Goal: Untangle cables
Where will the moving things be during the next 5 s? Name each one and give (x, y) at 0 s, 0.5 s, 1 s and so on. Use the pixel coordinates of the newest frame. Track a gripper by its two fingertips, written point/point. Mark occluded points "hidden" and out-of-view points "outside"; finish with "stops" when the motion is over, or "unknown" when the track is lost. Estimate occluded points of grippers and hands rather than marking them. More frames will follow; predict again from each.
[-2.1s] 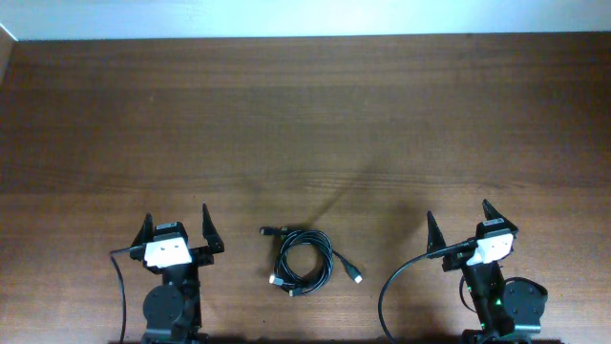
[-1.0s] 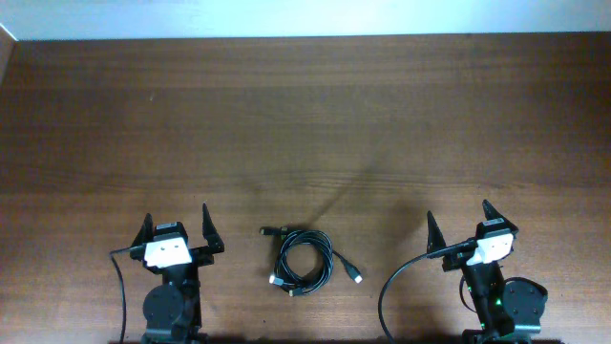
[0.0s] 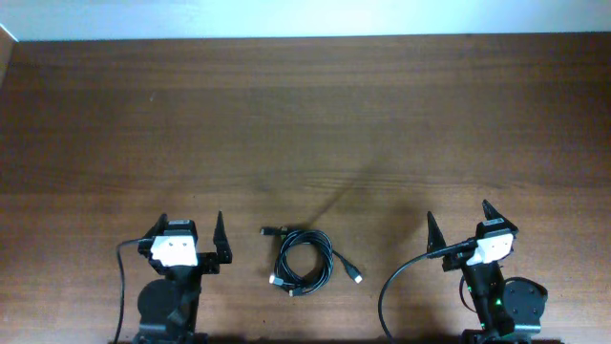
black cable bundle: (305, 260) (305, 260) (305, 260) (305, 260) (307, 262) (326, 215) (349, 187) (359, 179) (360, 181) (371, 200) (380, 211)
robot's left gripper: (167, 214)/(219, 213) (196, 184)/(246, 205) (278, 201)/(299, 242) (290, 213)/(306, 250) (303, 240)/(304, 245) (324, 200)/(324, 201) (325, 158)/(326, 159) (357, 159)/(358, 160) (354, 153)/(354, 154) (379, 176)/(378, 178) (382, 179)/(381, 181)
robot's right gripper: (429, 213)/(480, 202) (429, 213)/(480, 202) (429, 212)/(480, 202) (429, 212)/(480, 202) (430, 212)/(480, 202) (430, 212)/(480, 202) (430, 212)/(480, 202) (436, 205)/(489, 194) (438, 221)/(490, 205) (403, 217)/(427, 191) (402, 213)/(422, 195)

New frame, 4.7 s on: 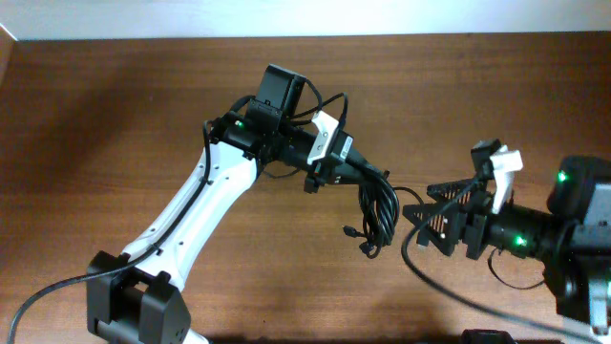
black cable bundle: (379, 210) (381, 211) (394, 223) (396, 215) (398, 206) (399, 200) (402, 198) (403, 195) (404, 192) (417, 196) (417, 196)
robot's left gripper: (382, 180)/(381, 182) (385, 181)/(385, 183) (402, 195)/(401, 197) (401, 194)/(401, 196) (392, 190)/(391, 191) (393, 181)/(392, 183) (395, 184)/(394, 186) (390, 176)/(390, 178) (390, 172)/(390, 173) (405, 178)/(405, 180) (359, 148)/(359, 148)
robot's right gripper: (405, 209)/(425, 190) (401, 216)/(420, 195) (404, 214)/(423, 196) (417, 193)/(444, 179) (439, 179)/(474, 175) (420, 189)/(452, 177) (412, 195)/(442, 179) (443, 185)/(487, 182) (413, 211)/(446, 192) (413, 196)/(414, 195) (421, 196)/(421, 196)

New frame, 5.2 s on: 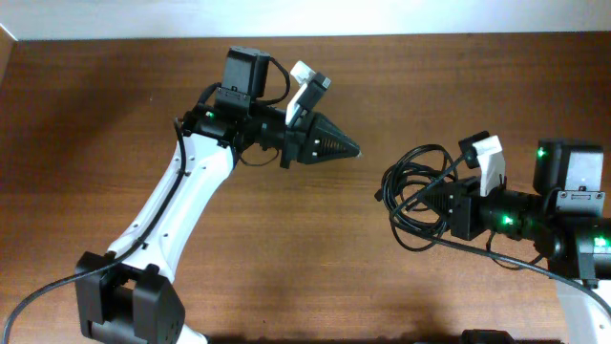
black cable bundle: (418, 194) (425, 170) (435, 125) (437, 121) (401, 105) (391, 129) (404, 143) (413, 155) (407, 151) (395, 130) (374, 114)
robot's left gripper: (359, 151)/(359, 151) (390, 186)/(390, 186) (396, 156)/(417, 168) (428, 138)/(433, 142) (396, 117)/(397, 117) (386, 138)/(386, 139) (416, 169)/(416, 170) (411, 166)/(411, 167) (401, 158)/(402, 158) (382, 136)/(384, 135) (363, 121)/(364, 120)
robot's right gripper: (421, 193)/(421, 193) (427, 169)/(427, 169) (438, 124)/(438, 124) (437, 120)/(437, 120) (421, 144)/(444, 142) (420, 154)/(434, 151) (422, 146)/(437, 141) (428, 150)/(444, 146) (435, 159)/(435, 158) (430, 174)/(430, 174) (420, 187)/(434, 184)

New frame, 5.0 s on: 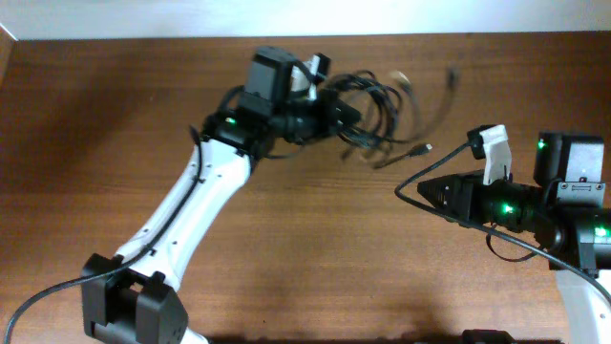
black cable bundle: (374, 114) (388, 127) (414, 147) (386, 130) (397, 142) (419, 156) (381, 134) (363, 165) (397, 214) (418, 229) (417, 224)
robot's left gripper: (363, 121)/(364, 120) (382, 139)/(383, 139) (410, 155)/(411, 156) (378, 138)/(379, 138) (388, 149)/(390, 149) (413, 164)/(415, 164) (373, 134)/(374, 134) (358, 175)/(359, 176) (401, 220)/(400, 222) (398, 222)/(397, 224) (406, 216)/(406, 218)
robot's right gripper: (420, 187)/(434, 184) (420, 169)/(440, 164) (426, 168)/(427, 168) (421, 173)/(436, 170) (423, 163)/(443, 162) (437, 165)/(459, 165) (447, 172)/(468, 175) (438, 191)/(484, 182) (418, 218)/(456, 187) (420, 214)/(452, 186) (426, 212)/(437, 202)

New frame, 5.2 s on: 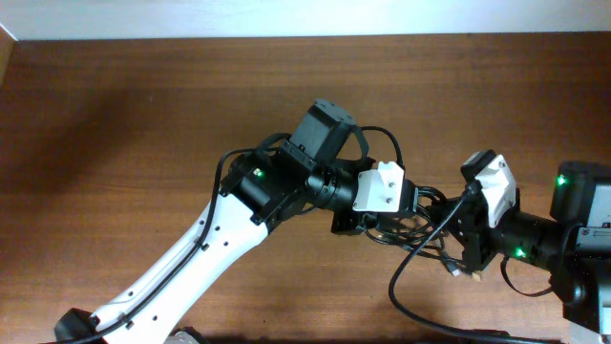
black cable bundle: (415, 223) (427, 205) (426, 197) (421, 199) (423, 197) (423, 200) (419, 205) (405, 190) (391, 163) (389, 158) (341, 158)
robot's left gripper: (409, 209)/(406, 228) (387, 196)/(386, 254) (363, 149)/(391, 205) (339, 156)/(387, 184) (339, 174)/(383, 197) (397, 171)/(412, 190) (405, 136)/(428, 192) (406, 154)/(406, 155) (364, 131)/(364, 131) (358, 148)/(358, 148) (304, 142)/(304, 142)
robot's right gripper: (430, 206)/(430, 206) (448, 189)/(448, 189) (447, 186)/(447, 186) (445, 191)/(445, 191) (446, 178)/(447, 178) (445, 184)/(445, 184) (433, 203)/(433, 203) (430, 208)/(445, 196) (422, 211)/(465, 189) (437, 176)/(486, 170) (460, 167)/(515, 171)

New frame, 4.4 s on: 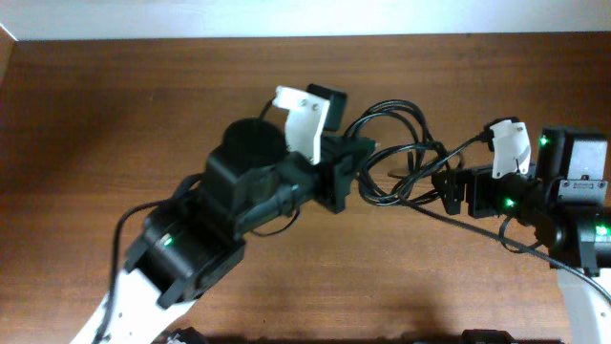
black cable bundle: (398, 158) (350, 158) (354, 165) (383, 165) (392, 162) (399, 162) (381, 152) (392, 164) (403, 176) (400, 163) (368, 144)
robot's left gripper: (372, 144)/(372, 144) (310, 145)/(310, 145) (324, 143)/(324, 143) (378, 148)/(378, 148) (372, 137)/(372, 137) (411, 159)/(411, 159) (315, 111)/(315, 111) (302, 122)/(302, 122) (387, 146)/(387, 146) (400, 148)/(400, 148) (312, 115)/(312, 115)
robot's right gripper: (434, 179)/(482, 171) (459, 167)/(514, 170) (411, 186)/(449, 165) (407, 188)/(442, 164) (407, 189)/(443, 165) (414, 173)/(454, 152) (434, 168)/(482, 155) (416, 185)/(456, 160) (415, 190)/(455, 162) (423, 167)/(468, 155) (466, 164)/(517, 164)

